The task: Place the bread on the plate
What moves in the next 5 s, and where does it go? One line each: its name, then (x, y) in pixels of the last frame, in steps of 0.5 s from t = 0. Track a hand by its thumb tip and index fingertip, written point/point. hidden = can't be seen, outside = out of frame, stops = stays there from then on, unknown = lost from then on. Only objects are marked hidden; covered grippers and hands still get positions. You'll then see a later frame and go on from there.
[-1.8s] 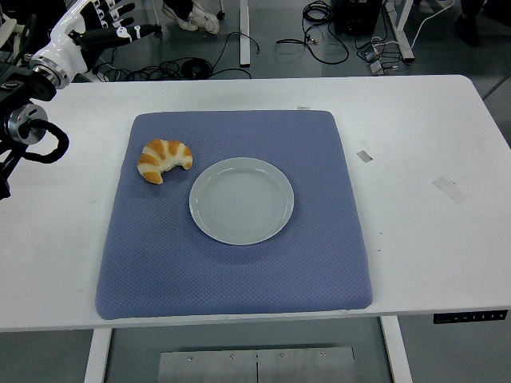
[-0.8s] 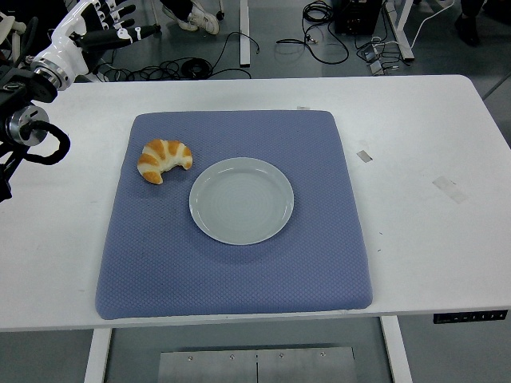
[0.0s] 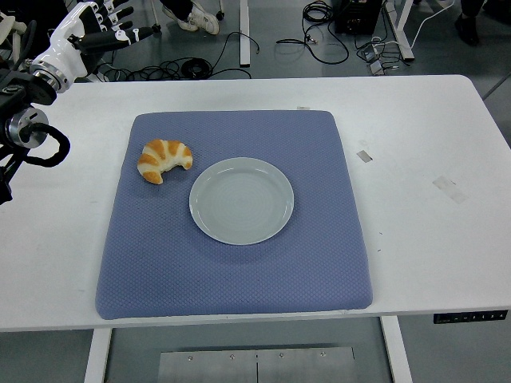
black and white robot hand: (153, 31)/(117, 0) (155, 31)/(119, 0) (160, 42)/(131, 0) (190, 79)/(187, 24) (181, 138)/(188, 88) (170, 154)/(183, 104) (158, 166)/(174, 117) (160, 174)/(176, 125) (161, 176)/(176, 130) (163, 171)/(178, 138) (162, 166)/(176, 143)

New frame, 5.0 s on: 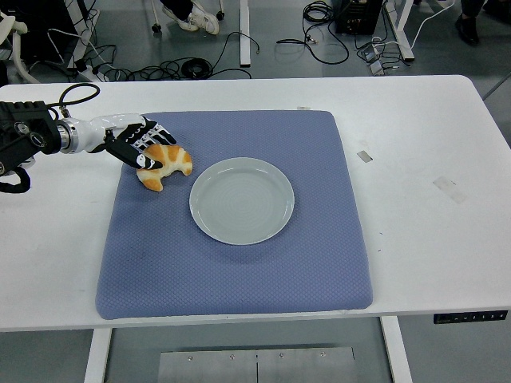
croissant bread: (164, 165) (163, 167) (186, 146) (220, 146) (232, 164) (235, 175) (239, 182) stops
black and white robot hand: (162, 166)/(176, 143) (163, 166)/(176, 147) (186, 145)/(200, 126) (220, 144)/(235, 126) (232, 162)/(249, 145) (236, 173)/(253, 157) (238, 180)/(257, 157) (236, 181)/(258, 146) (235, 167)/(257, 122) (227, 130)/(243, 81) (207, 92)/(212, 41)

